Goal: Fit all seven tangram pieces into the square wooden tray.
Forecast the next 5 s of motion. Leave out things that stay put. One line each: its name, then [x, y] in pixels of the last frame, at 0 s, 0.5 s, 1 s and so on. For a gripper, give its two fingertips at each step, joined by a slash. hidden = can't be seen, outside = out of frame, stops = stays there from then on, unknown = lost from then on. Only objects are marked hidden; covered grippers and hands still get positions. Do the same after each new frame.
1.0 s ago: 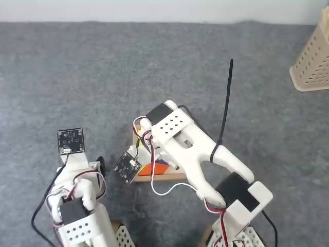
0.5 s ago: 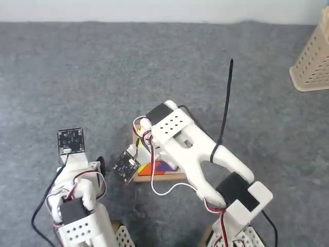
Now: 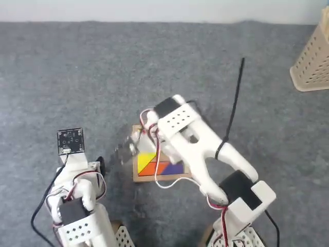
right gripper: [170, 146]/[179, 157] [173, 123]/[166, 131] [172, 134]/[167, 139] [167, 148]/[163, 152] [169, 155]/[165, 158] [173, 158]/[169, 162] [178, 152]/[174, 155] [188, 142]/[184, 146] [198, 133]/[194, 136] [239, 142]/[233, 144] [250, 147]/[245, 147]

